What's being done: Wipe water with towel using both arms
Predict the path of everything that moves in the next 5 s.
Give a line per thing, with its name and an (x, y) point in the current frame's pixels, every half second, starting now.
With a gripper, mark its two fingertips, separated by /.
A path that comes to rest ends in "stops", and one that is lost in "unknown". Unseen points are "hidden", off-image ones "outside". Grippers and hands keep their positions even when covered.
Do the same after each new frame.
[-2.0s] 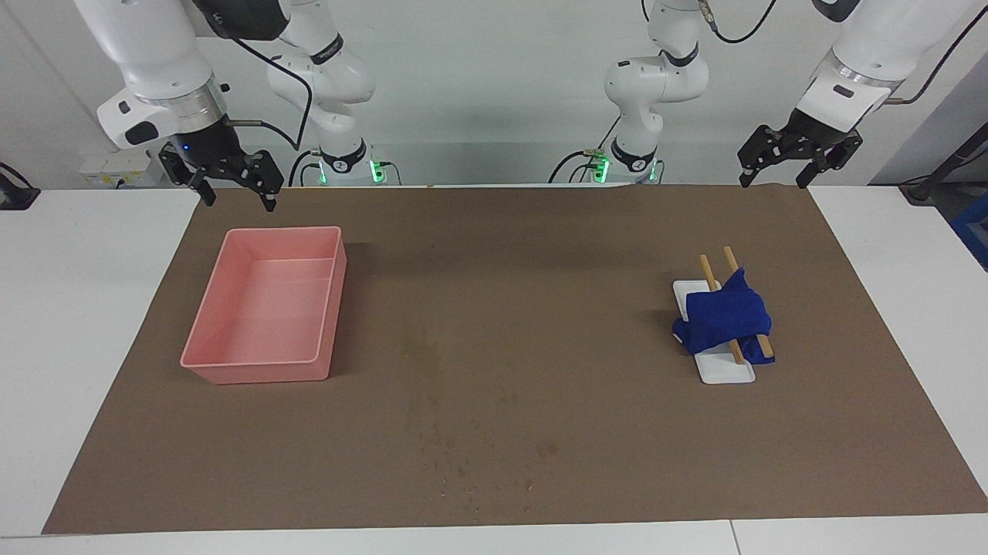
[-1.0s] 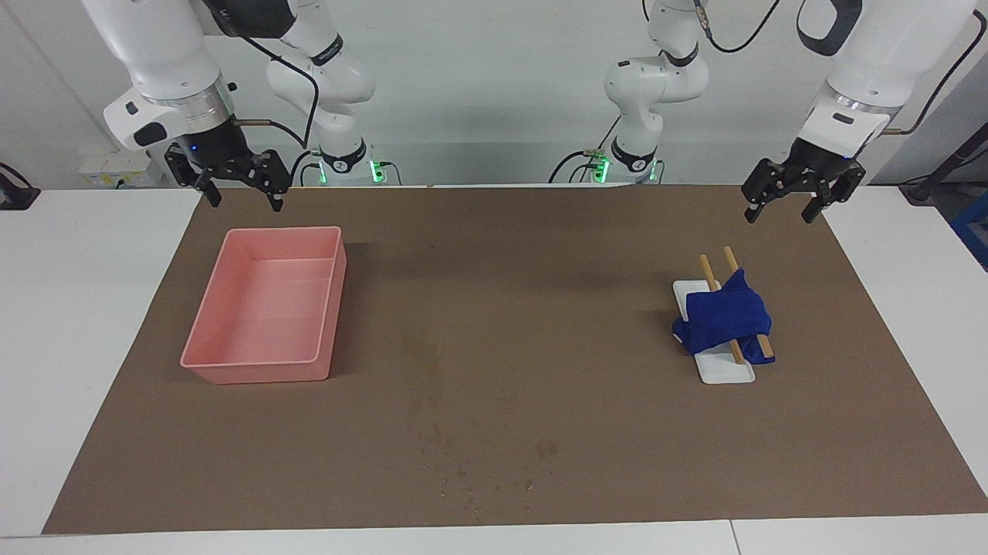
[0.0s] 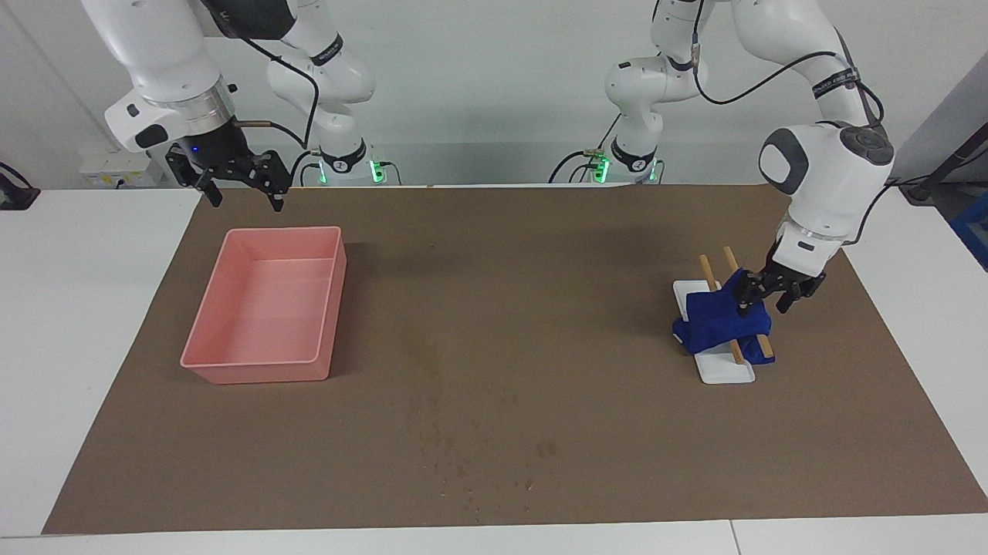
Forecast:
blue towel: (726, 318) (726, 318) (726, 317) (729, 307) (710, 276) (621, 237) (539, 225) (497, 223) (463, 213) (442, 206) (442, 205)
robot's left gripper: (745, 315)/(783, 311) (742, 311)/(769, 308) (753, 309)/(762, 308) (751, 298)/(757, 297) (741, 253)/(744, 252) (653, 211)/(652, 208) (564, 209)/(560, 203) (517, 202)/(514, 195) (482, 192)/(479, 187) (458, 184)/(456, 179) (444, 176)/(442, 171)
robot's right gripper: (220, 202)/(277, 206) (220, 202)/(277, 207) (218, 203)/(274, 208) (217, 203)/(274, 208) (217, 203)/(273, 208) (222, 202)/(278, 207) (269, 200)/(316, 209) (355, 194)/(377, 218) (408, 203)/(411, 240) (429, 207)/(425, 249) (435, 212)/(432, 248)

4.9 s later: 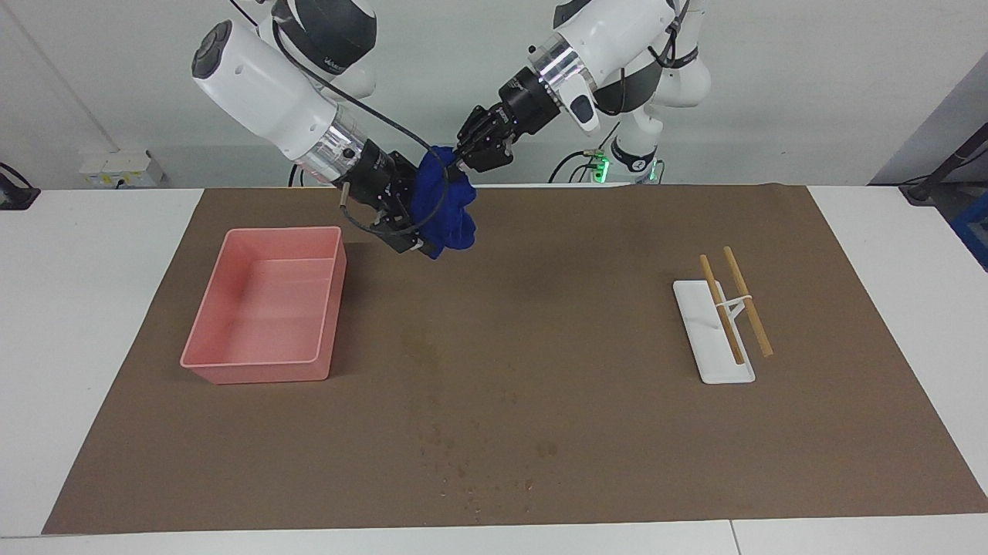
blue towel: (442, 204) (443, 211) (440, 211) (424, 256) (412, 301) (403, 361) (398, 403) (415, 406) (423, 395) stops
robot's left gripper: (445, 176)/(443, 171) (444, 181)/(442, 176) (445, 182)/(442, 176) (503, 216)/(484, 188) (594, 255)/(584, 229) (638, 245)/(673, 232) (713, 209)/(762, 208) (715, 187)/(767, 188) stops
robot's right gripper: (434, 209)/(431, 250) (438, 228)/(437, 235) (433, 228)/(432, 231) (424, 243)/(424, 246) (408, 289)/(408, 291) (394, 366)/(395, 369) (388, 406)/(390, 408) (423, 399)/(425, 401) (420, 363)/(422, 365) (409, 377)/(410, 379) (413, 406)/(415, 408)

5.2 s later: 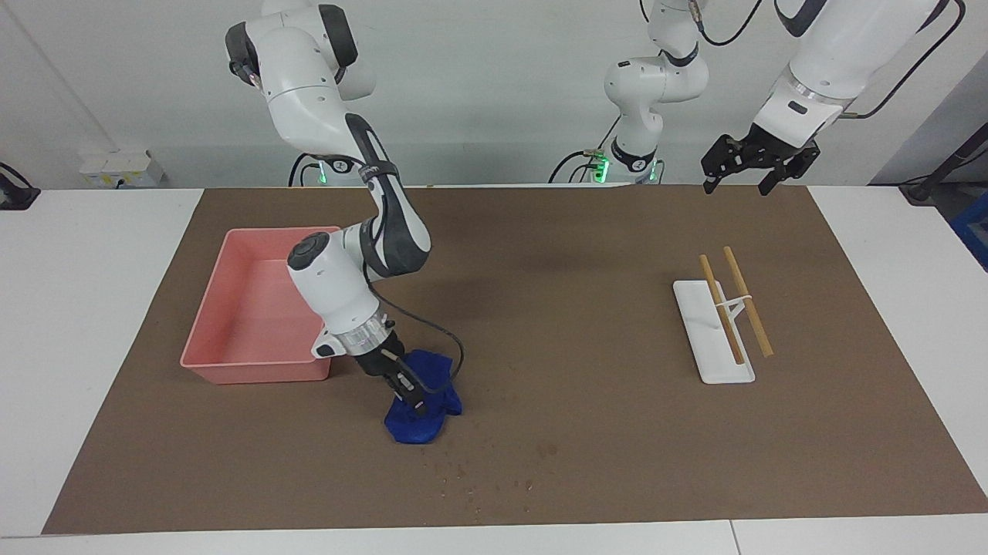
blue towel: (423, 398) (423, 398) (423, 398) (425, 396) (420, 357) (406, 311) (390, 283) (367, 257) (335, 257) (296, 274) (287, 285)
robot's right gripper: (416, 406)/(422, 412) (387, 404)/(427, 412) (397, 415)/(442, 410) (411, 413)/(440, 409) (416, 369)/(426, 368) (399, 319)/(409, 318) (386, 288)/(396, 287) (369, 257)/(380, 257) (301, 265)/(312, 265) (269, 286)/(279, 286) (271, 289)/(298, 291)

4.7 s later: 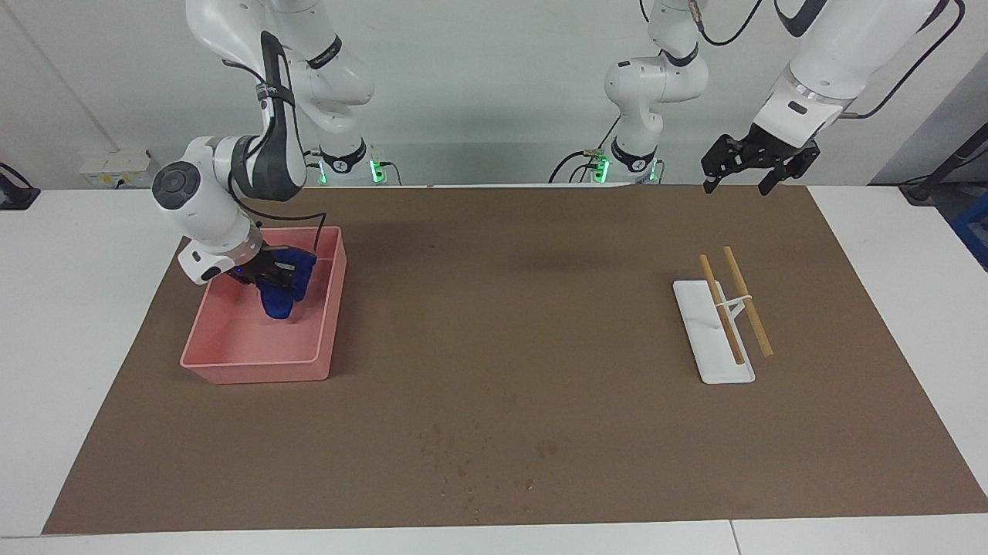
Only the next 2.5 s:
robot's right gripper: (276, 289)/(286, 289) (260, 286)/(298, 288) (250, 255)/(299, 258) (257, 234)/(309, 238) (230, 203)/(285, 209) (221, 191)/(278, 195)

